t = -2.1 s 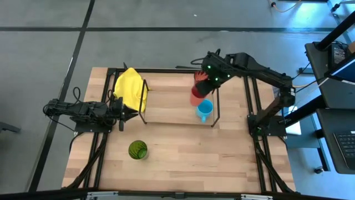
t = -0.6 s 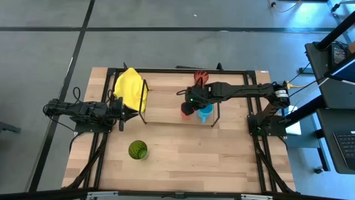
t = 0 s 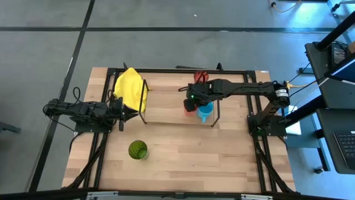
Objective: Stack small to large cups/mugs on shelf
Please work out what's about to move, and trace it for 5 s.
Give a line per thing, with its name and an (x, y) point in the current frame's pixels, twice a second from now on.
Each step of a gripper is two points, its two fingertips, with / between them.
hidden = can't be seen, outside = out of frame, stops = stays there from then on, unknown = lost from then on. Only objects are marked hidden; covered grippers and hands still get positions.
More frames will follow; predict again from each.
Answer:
robot's right gripper: (196, 103)/(196, 103) (194, 101)/(195, 101) (194, 101)/(196, 101) (180, 97)/(181, 97) (173, 98)/(173, 97) (181, 101)/(182, 101) (174, 88)/(175, 87) (184, 73)/(188, 70) (200, 67)/(206, 64) (202, 77)/(207, 74) (200, 76)/(205, 72)

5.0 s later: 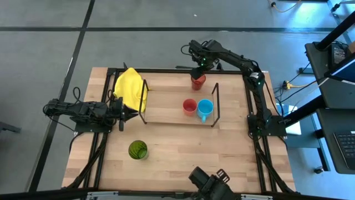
red translucent glass: (198, 81) (197, 82) (197, 82) (196, 81) (190, 83) (183, 89) (176, 96) (169, 103) (171, 101) (175, 102) (174, 103)
robot's right gripper: (200, 75)/(205, 72) (199, 75)/(204, 71) (199, 74)/(202, 72) (197, 75)/(200, 73) (195, 77)/(196, 76) (183, 67)/(183, 67) (177, 87)/(177, 87) (175, 98)/(175, 98) (177, 98)/(177, 98) stops

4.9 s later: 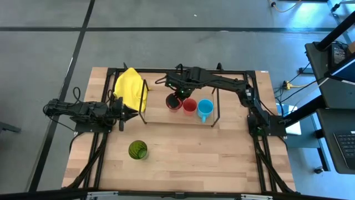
robot's left gripper: (138, 112)/(138, 114) (138, 112)/(138, 114) (138, 112)/(138, 114) (138, 112)/(138, 114) (138, 112)/(138, 114) (138, 112)/(138, 114) (138, 112)/(138, 114) (138, 112)/(138, 114) (138, 112)/(138, 114) (138, 105)/(138, 107) (129, 90)/(129, 91)
robot's right gripper: (179, 98)/(180, 97) (179, 99)/(179, 98) (179, 98)/(180, 98) (178, 99)/(178, 98) (179, 100)/(180, 100) (178, 102)/(180, 100) (177, 103)/(180, 100) (175, 97)/(178, 94) (141, 86)/(143, 82) (147, 75)/(147, 72) (149, 81)/(148, 77)

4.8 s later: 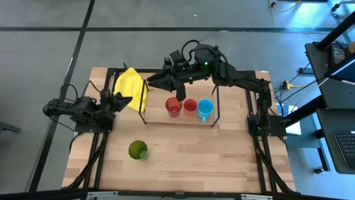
tall green glass: (138, 150) (138, 150) (138, 150) (138, 150) (138, 150) (138, 150) (138, 150) (139, 150) (144, 155) (145, 159) (144, 159)
robot's left gripper: (133, 97)/(132, 98) (126, 88)/(126, 89) (103, 74)/(102, 76) (123, 103)/(123, 106) (134, 123)/(134, 125) (133, 139)/(133, 141) (132, 138)/(133, 142) (133, 141)/(133, 145) (135, 142)/(136, 146) (136, 143)/(137, 147) (131, 146)/(133, 148)
robot's right gripper: (149, 84)/(148, 80) (151, 69)/(150, 65) (155, 53)/(155, 48) (161, 47)/(162, 43) (192, 37)/(194, 33) (195, 68)/(196, 64) (187, 77)/(188, 73) (185, 83)/(186, 79) (183, 83)/(184, 79) (186, 91)/(187, 87) (188, 102)/(189, 98)

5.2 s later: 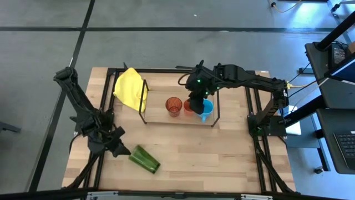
tall green glass: (144, 159) (143, 161) (143, 162) (141, 164) (143, 165) (142, 136) (143, 110) (147, 98) (152, 100) (156, 103) (156, 108)
robot's left gripper: (130, 152)/(131, 153) (130, 151)/(131, 153) (132, 153)/(133, 154) (132, 156)/(133, 157) (135, 158)/(136, 159) (140, 151)/(140, 151) (133, 110)/(133, 110) (140, 100)/(140, 100) (146, 97)/(146, 97) (153, 104)/(153, 104) (154, 109)/(154, 109)

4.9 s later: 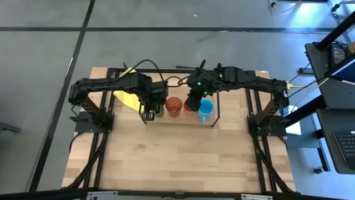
robot's left gripper: (154, 108)/(154, 108) (154, 108)/(154, 108) (154, 107)/(154, 108) (153, 108)/(153, 109) (153, 100)/(153, 101) (136, 90)/(136, 91) (129, 91)/(129, 92) (125, 93)/(124, 94) (111, 93)/(110, 94) (111, 98)/(110, 99) (117, 103)/(116, 105)
robot's right gripper: (187, 96)/(190, 92) (188, 96)/(190, 92) (188, 96)/(190, 92) (188, 96)/(190, 92) (187, 95)/(189, 91) (186, 102)/(188, 98) (175, 112)/(174, 108) (177, 112)/(174, 107) (179, 107)/(176, 103) (171, 108)/(168, 104) (193, 102)/(190, 98)

